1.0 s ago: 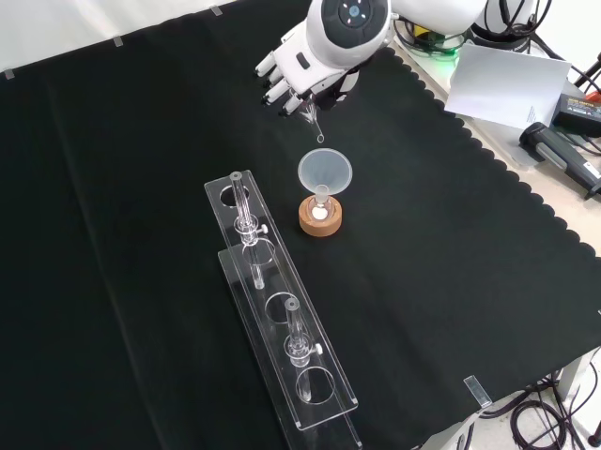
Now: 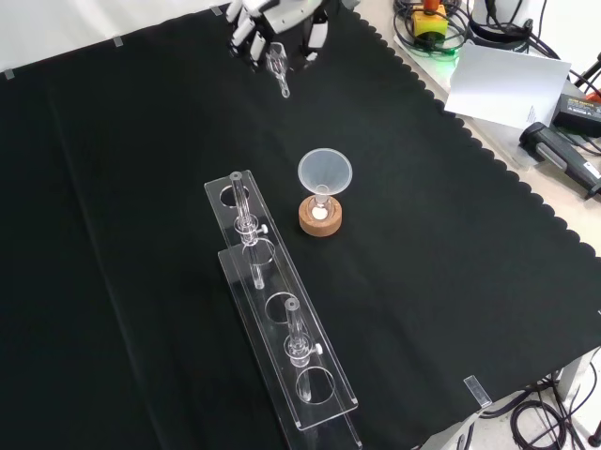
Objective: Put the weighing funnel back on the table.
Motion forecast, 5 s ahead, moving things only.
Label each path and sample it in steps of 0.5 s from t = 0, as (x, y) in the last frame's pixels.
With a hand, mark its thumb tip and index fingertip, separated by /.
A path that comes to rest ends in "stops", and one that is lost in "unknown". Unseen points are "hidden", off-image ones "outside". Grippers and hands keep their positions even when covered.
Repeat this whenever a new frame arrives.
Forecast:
clear glass weighing funnel: (278, 66) (253, 51) (255, 87) (254, 121) (252, 130) (249, 131) (254, 142) (252, 143) (251, 150) (252, 156) (252, 156)
white five-fingered robot hand: (299, 67)/(255, 67) (274, 52)/(232, 51) (278, 87)/(235, 90) (273, 120)/(234, 126) (270, 128)/(231, 134) (268, 129)/(229, 134) (272, 139)/(236, 144) (269, 140)/(232, 145) (269, 148)/(232, 153) (275, 156)/(219, 162) (279, 147)/(210, 156)

